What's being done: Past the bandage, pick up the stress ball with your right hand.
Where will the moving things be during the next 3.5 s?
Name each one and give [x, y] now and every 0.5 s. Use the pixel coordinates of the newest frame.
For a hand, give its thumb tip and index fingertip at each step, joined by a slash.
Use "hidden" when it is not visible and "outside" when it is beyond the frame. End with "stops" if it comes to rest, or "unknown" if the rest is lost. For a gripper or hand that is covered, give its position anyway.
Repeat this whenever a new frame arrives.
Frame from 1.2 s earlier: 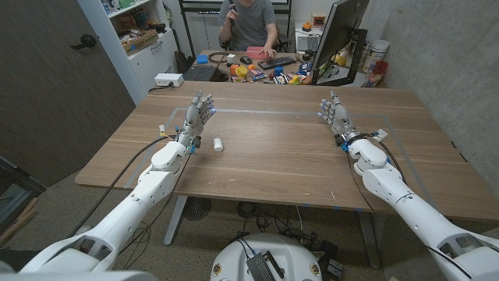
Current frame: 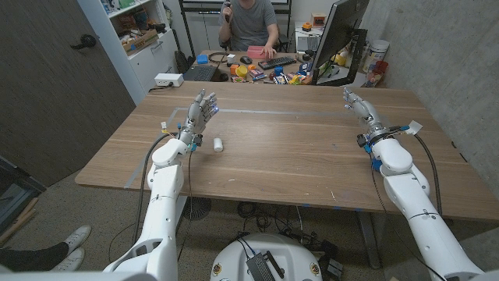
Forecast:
blue stress ball: [380, 163] [380, 163] [380, 163] [380, 163] [379, 163] [375, 164] [377, 134] [379, 116]
right robot hand: [345, 87]/[344, 96] [354, 110]/[359, 110] [362, 132]/[374, 124] [364, 153]/[382, 141] [365, 170]/[378, 153] [373, 172]/[369, 157] [375, 141]/[369, 128] [377, 123]/[370, 110]

